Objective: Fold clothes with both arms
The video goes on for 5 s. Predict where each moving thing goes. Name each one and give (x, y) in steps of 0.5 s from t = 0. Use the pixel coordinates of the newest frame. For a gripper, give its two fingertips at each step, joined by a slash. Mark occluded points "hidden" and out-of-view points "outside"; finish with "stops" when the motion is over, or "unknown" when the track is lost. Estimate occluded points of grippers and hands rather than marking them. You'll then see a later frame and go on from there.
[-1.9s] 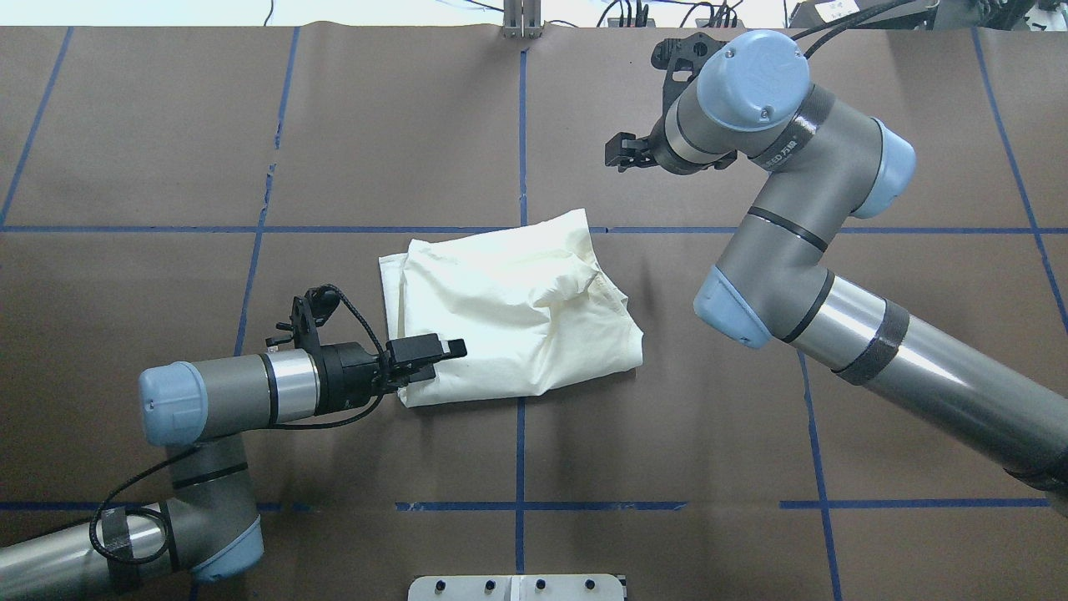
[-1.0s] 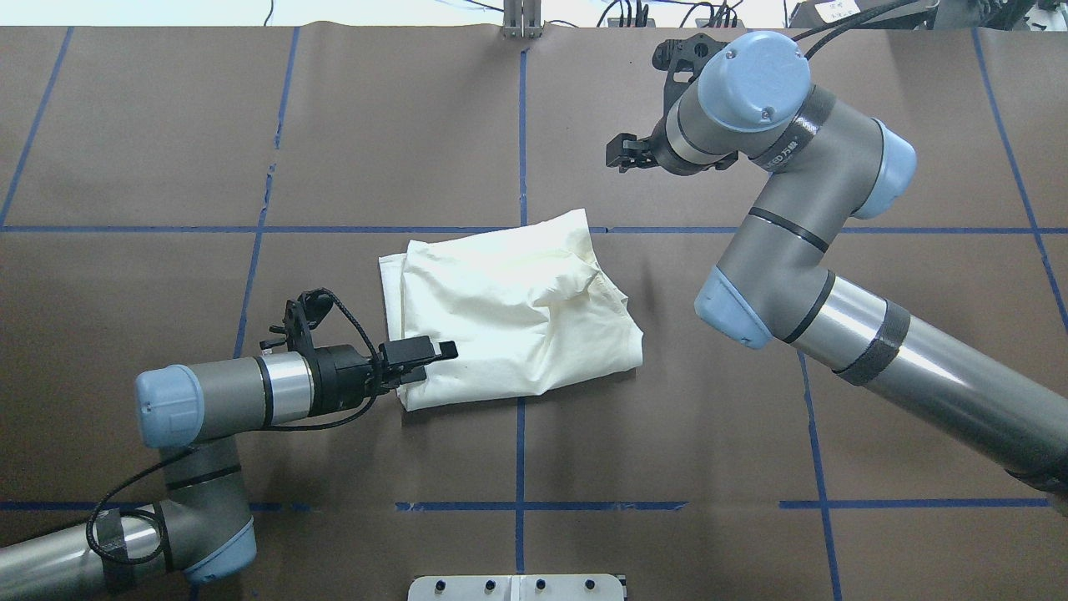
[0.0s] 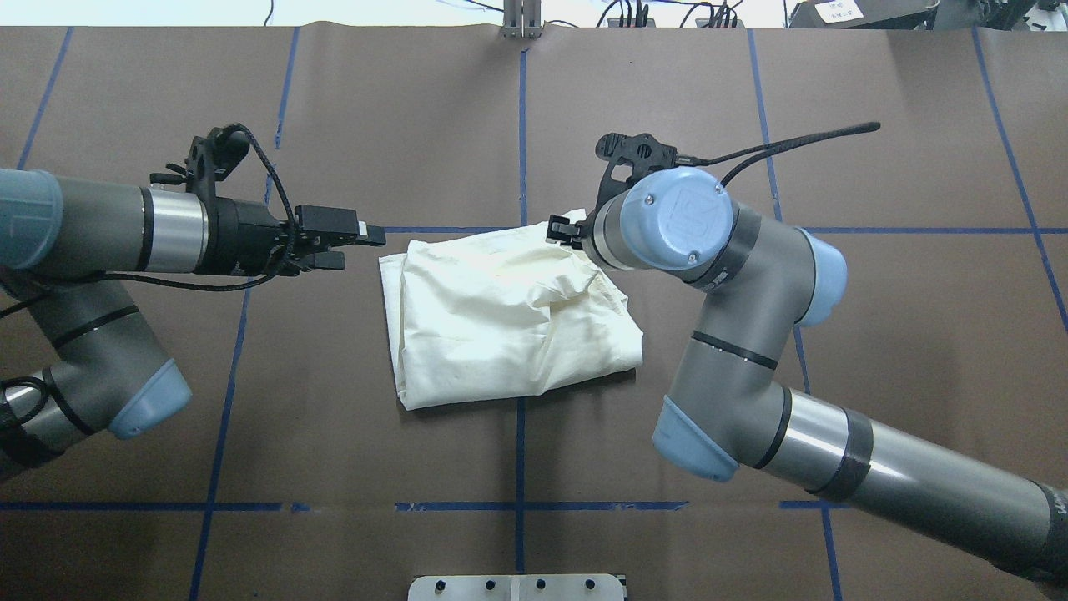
robot's left gripper: (363, 270)/(400, 247) (324, 251)/(361, 233) (321, 252)/(358, 233) (316, 253)/(353, 234) (314, 253)/(350, 234) (314, 255)/(351, 237) (317, 256)/(357, 236) (365, 230)/(410, 210) (383, 244)/(417, 231) (406, 258)/(423, 252) (406, 250)/(407, 250)
robot's right gripper: (564, 236)/(615, 246) (566, 279)/(600, 289) (573, 282)/(602, 291) (586, 267)/(586, 268) (580, 234)/(580, 234) (576, 217)/(585, 222) (593, 165)/(642, 178) (674, 119)/(737, 126) (703, 115)/(767, 120) stops

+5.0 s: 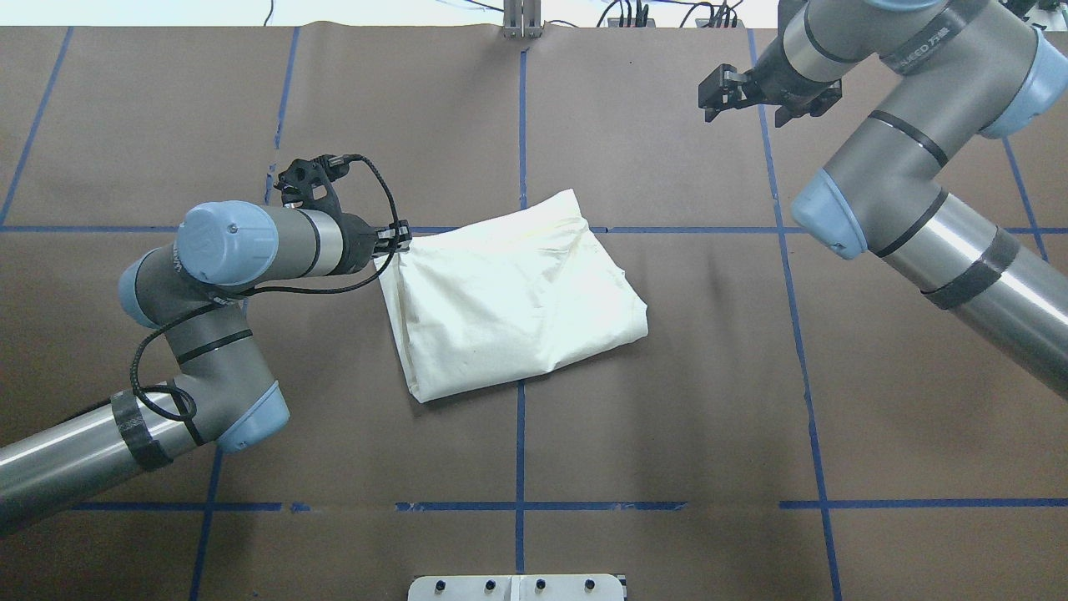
white folded garment: (509, 299) (491, 269) (477, 253) stops
robot's left gripper: (406, 249)/(406, 249) (410, 199)/(411, 199) (396, 169)/(397, 169) (369, 173)/(385, 171) (237, 128)/(293, 138) (6, 57)/(70, 92) outside outside outside outside outside
robot's right gripper: (708, 117)/(772, 122) (710, 119)/(774, 124) (710, 120)/(774, 124) (715, 122)/(779, 125) (820, 96)/(887, 86) (1066, 110)/outside outside outside outside outside outside

